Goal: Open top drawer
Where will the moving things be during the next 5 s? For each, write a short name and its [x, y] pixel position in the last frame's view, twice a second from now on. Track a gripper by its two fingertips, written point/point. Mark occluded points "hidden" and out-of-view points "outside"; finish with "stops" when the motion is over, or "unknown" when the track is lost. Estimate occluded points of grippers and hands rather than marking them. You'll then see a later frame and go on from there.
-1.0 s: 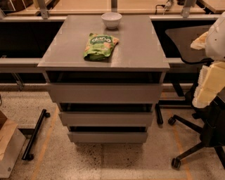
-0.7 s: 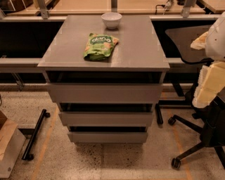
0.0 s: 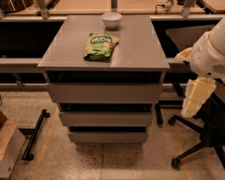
gray top drawer: [105, 87] [105, 87] [105, 87] [105, 87] [105, 87] [105, 87] [105, 87] [105, 87] [105, 87] [105, 90] [104, 92]
robot gripper: [176, 58]/[186, 115] [165, 63]/[174, 116] [167, 65]/[175, 117] [165, 71]/[169, 121] [160, 75]/[162, 122] [157, 75]/[158, 118] [152, 75]/[153, 114] [149, 76]/[149, 111] [146, 77]/[145, 109] [146, 84]/[145, 108] [146, 90]/[146, 107]

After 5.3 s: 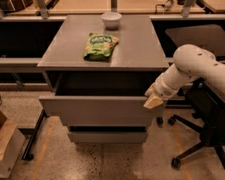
gray top drawer: [104, 94] [104, 95] [104, 96] [104, 97] [104, 97] [104, 97] [104, 98] [103, 98] [103, 99] [103, 100] [103, 105]
robot gripper: [146, 94]/[146, 106] [145, 96]/[146, 105] [144, 98]/[146, 105] [144, 97]/[145, 110] [147, 95]/[148, 119] [150, 95]/[152, 126] [149, 99]/[151, 128] [148, 102]/[150, 130] [149, 104]/[152, 133] [150, 106]/[157, 137] [153, 109]/[165, 147]

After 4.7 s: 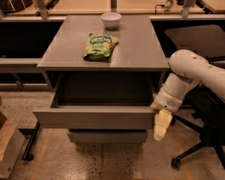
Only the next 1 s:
gray top drawer: [103, 101] [102, 107] [102, 112]
robot gripper: [151, 106]/[158, 138] [155, 111]/[168, 152] [158, 116]/[178, 166]

